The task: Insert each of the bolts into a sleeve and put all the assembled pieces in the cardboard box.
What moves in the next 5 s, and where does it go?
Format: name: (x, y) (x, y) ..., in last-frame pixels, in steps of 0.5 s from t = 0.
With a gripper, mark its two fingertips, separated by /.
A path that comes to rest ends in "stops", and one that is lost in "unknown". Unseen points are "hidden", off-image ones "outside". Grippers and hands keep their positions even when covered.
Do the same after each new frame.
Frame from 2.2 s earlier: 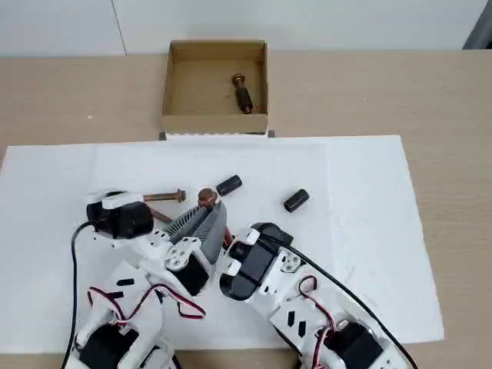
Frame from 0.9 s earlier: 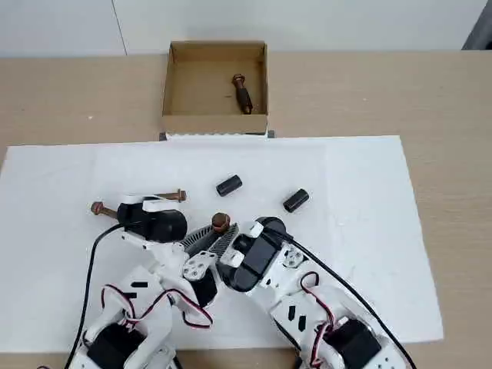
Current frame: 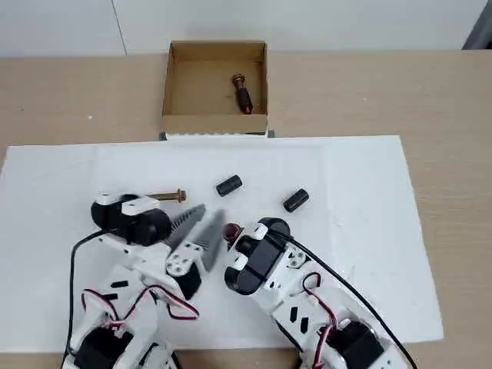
rusty bolt: (239, 246) (269, 228) (287, 217) (243, 94) hidden hidden hidden (235, 96) hidden hidden (235, 96)
black sleeve: (239, 248) hidden hidden hidden hidden hidden hidden hidden hidden hidden (237, 99)
left gripper: (204, 205)/(223, 210) (173, 202)/(185, 204) (154, 201)/(163, 201) stops
right gripper: (232, 251)/(247, 238) (260, 230)/(277, 221) (274, 191)/(292, 184) (251, 125)/(267, 118) (230, 92)/(244, 85) (226, 91)/(240, 85) (227, 96)/(245, 88) (237, 98)/(257, 90) (250, 132)/(270, 124) (260, 180)/(282, 171) (267, 218)/(289, 206)

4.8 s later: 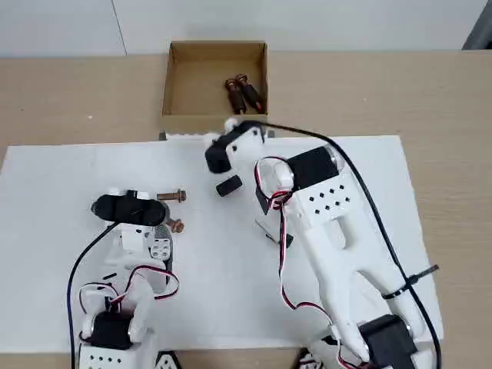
left gripper: (155, 202)/(164, 202) (155, 202)/(164, 202) (155, 202)/(164, 202) (155, 202)/(164, 202) (155, 202)/(164, 202) (155, 202)/(164, 202) (155, 202)/(164, 202) (155, 202)/(164, 202) (155, 202)/(164, 202) (148, 198)/(159, 197) (137, 190)/(151, 189)
right gripper: (265, 214)/(288, 203) (269, 223)/(290, 211) (270, 232)/(289, 217) (269, 238)/(286, 222) (270, 242)/(286, 224) (272, 243)/(285, 226) (274, 243)/(284, 228) (274, 243)/(284, 228) (271, 224)/(283, 211) (281, 211)/(295, 202) (300, 205)/(316, 201)

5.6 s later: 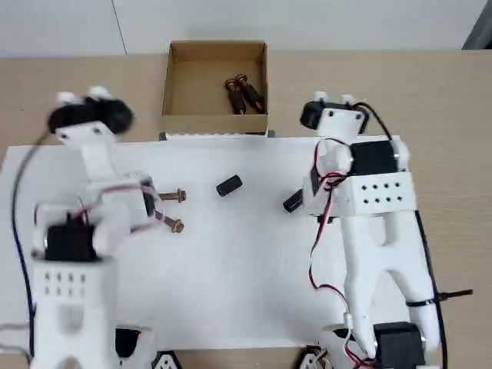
rusty bolt: hidden (117, 216) (117, 216) (117, 216) (117, 216) (115, 213) (126, 193) (149, 175) (158, 189) (172, 202) (191, 203)
black sleeve: hidden hidden hidden hidden hidden hidden hidden (373, 196) (340, 200) (303, 205) (263, 215)
left gripper: (123, 181)/(142, 178) (91, 204)/(108, 189) (94, 218)/(109, 203) (94, 221)/(108, 203) (94, 224)/(107, 204) (97, 221)/(107, 205) (108, 190)/(119, 178) (131, 159)/(145, 149) (141, 171)/(156, 165) (155, 184)/(172, 182) (172, 189)/(190, 185)
right gripper: (324, 198)/(341, 200) (353, 198)/(370, 203) (357, 198)/(374, 205) (357, 198)/(374, 205) (357, 198)/(374, 205) (360, 197)/(377, 203) (369, 196)/(388, 200) (363, 199)/(383, 200) (330, 202)/(350, 200) (292, 207)/(312, 202) (252, 217)/(271, 208)

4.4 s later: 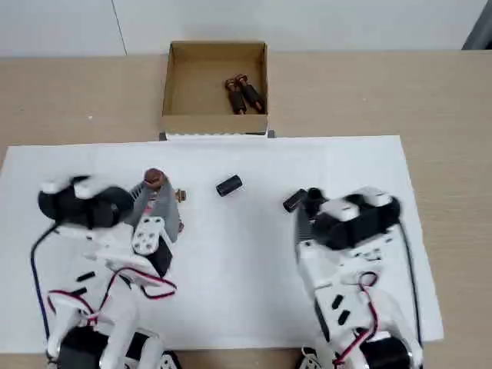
rusty bolt: (166, 200) (189, 204) (200, 197) (205, 199) (211, 201) (216, 202) (226, 212) (234, 224) (237, 227) (241, 228) (267, 216)
black sleeve: (314, 203) (269, 214) (240, 223) (240, 224) (241, 224) (241, 224) (242, 223) (242, 227) hidden hidden (266, 217)
left gripper: (148, 181)/(165, 178) (170, 190)/(189, 187) (178, 184)/(197, 178) (183, 185)/(202, 180) (188, 186)/(207, 181) (194, 186)/(213, 181) (206, 194)/(224, 191) (215, 208)/(234, 206) (212, 205)/(237, 209) (205, 197)/(240, 208) (178, 194)/(193, 199)
right gripper: (304, 204)/(324, 200) (258, 215)/(277, 207) (229, 224)/(246, 211) (229, 224)/(245, 210) (229, 223)/(245, 209) (228, 222)/(244, 208) (228, 221)/(244, 208) (229, 222)/(244, 209) (229, 223)/(244, 209) (228, 221)/(244, 208) (254, 212)/(271, 201)

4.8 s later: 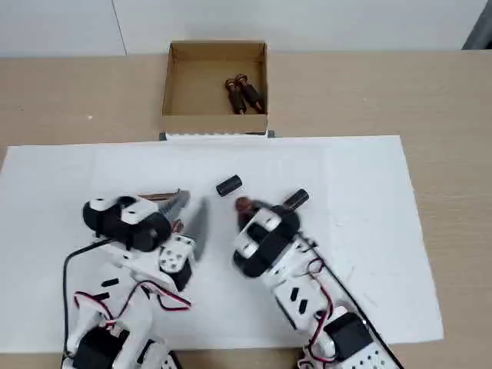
rusty bolt: (254, 221) (287, 210) (291, 178) (271, 110) hidden hidden hidden hidden hidden (227, 94) (227, 94)
black sleeve: (253, 220) (286, 212) hidden hidden hidden hidden hidden hidden hidden (228, 98) (228, 98)
left gripper: (188, 192)/(205, 198) (163, 197)/(175, 199) (153, 200)/(162, 200) stops
right gripper: (241, 216)/(257, 203) (274, 206)/(292, 199) (280, 173)/(298, 168) (263, 111)/(279, 107) (242, 91)/(256, 83) (225, 92)/(239, 81) (220, 92)/(237, 78) (223, 89)/(241, 76) (229, 91)/(248, 79) (242, 105)/(263, 98) (261, 126)/(284, 126)

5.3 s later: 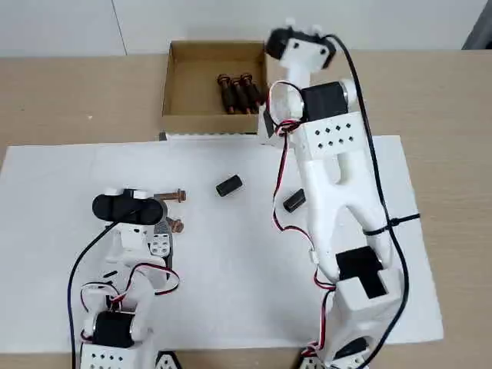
left gripper: (153, 201)/(162, 201) (153, 201)/(162, 201) (153, 201)/(162, 201) (153, 201)/(162, 201) (153, 201)/(162, 201) (153, 201)/(162, 201) (153, 201)/(162, 201) (153, 201)/(163, 201) (152, 202)/(162, 202) (149, 204)/(158, 204) (138, 181)/(148, 182)
right gripper: (275, 137)/(298, 140) (286, 175)/(310, 183) (287, 184)/(310, 196) (284, 187)/(306, 201) (285, 190)/(303, 206) (288, 191)/(298, 206) (289, 179)/(299, 194) (303, 169)/(316, 180) (326, 191)/(340, 202) (343, 228)/(356, 241) (357, 228)/(371, 240)

